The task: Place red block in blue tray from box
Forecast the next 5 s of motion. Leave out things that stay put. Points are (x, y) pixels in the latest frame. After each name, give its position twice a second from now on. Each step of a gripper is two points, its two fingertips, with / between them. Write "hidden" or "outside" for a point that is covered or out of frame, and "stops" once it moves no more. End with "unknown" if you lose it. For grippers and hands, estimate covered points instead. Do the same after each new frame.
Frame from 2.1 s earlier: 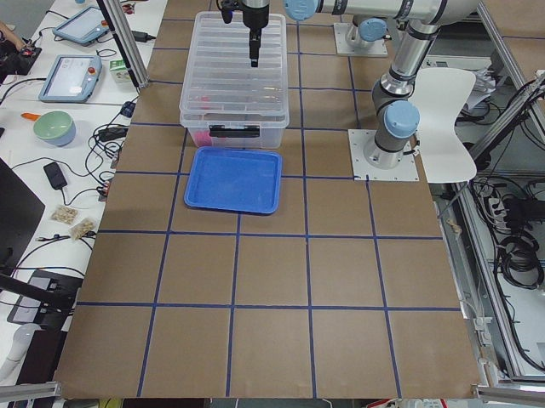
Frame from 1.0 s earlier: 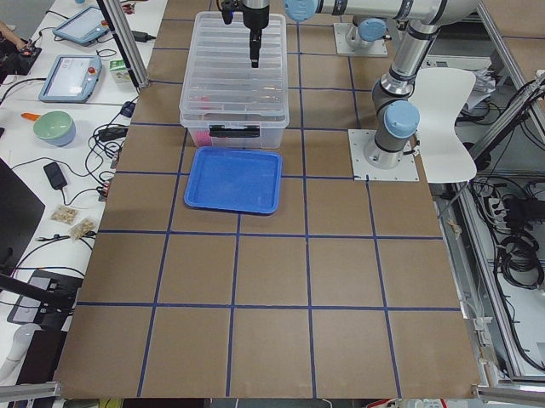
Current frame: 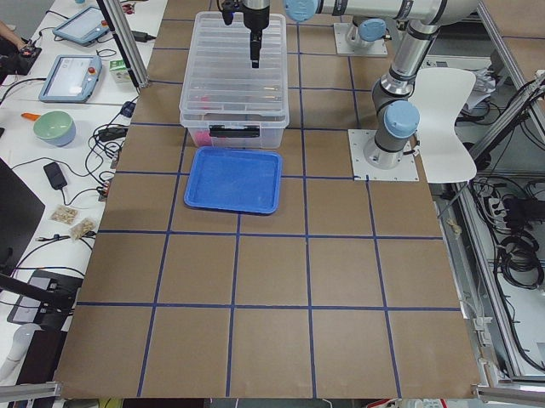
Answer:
clear plastic box lid: (237, 65) (237, 63) (237, 61) (237, 59) (237, 56) (237, 50) (238, 46) (238, 42) (238, 38) stops
robot's right gripper: (251, 4)/outside (246, 16)/(249, 5) (246, 20)/(248, 9) (246, 19)/(248, 7) (244, 14)/(248, 3) (245, 11)/outside (245, 6)/outside (246, 3)/outside outside outside outside

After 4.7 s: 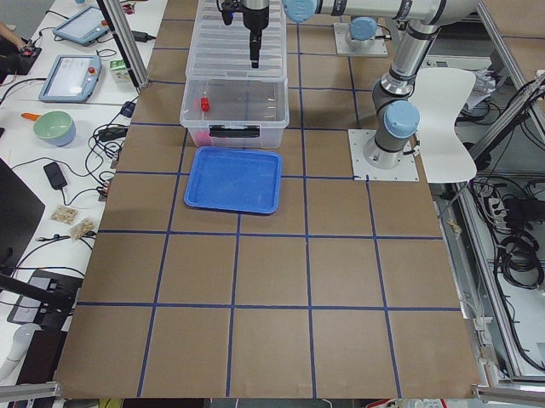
robot's left gripper: (256, 68)/(257, 52) (256, 70)/(258, 53) (257, 79)/(259, 62) (255, 97)/(257, 80) (255, 107)/(257, 91) (253, 116)/(255, 100) (254, 121)/(255, 105) (253, 127)/(255, 111) (253, 131)/(255, 116) (255, 136)/(257, 120) (255, 133)/(256, 126)

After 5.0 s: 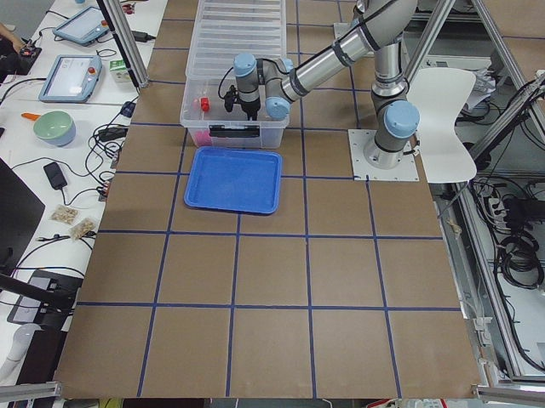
red block: hidden hidden (244, 96) (241, 109) (237, 133) (235, 157) (232, 178) (232, 186) stops
robot's left gripper: (255, 133)/(256, 126) (253, 126)/(253, 120) (249, 108)/(250, 102) (243, 108)/(244, 102) (239, 141)/(240, 133) (233, 168)/(235, 160) (235, 184)/(237, 177) (233, 191)/(236, 181) (231, 185)/(237, 168) (233, 153)/(240, 136) (239, 108)/(244, 92)

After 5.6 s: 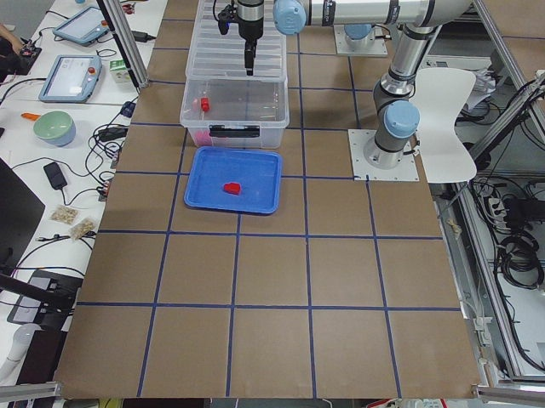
clear plastic box lid: (238, 35) (238, 35) (238, 41) (238, 48) (237, 55) (237, 60) (237, 62) stops
robot's right gripper: outside outside outside (256, 5)/outside (256, 11)/outside (256, 13)/(255, 2) (256, 15)/(255, 4) (257, 16)/(255, 5) (255, 13)/(254, 2) outside outside

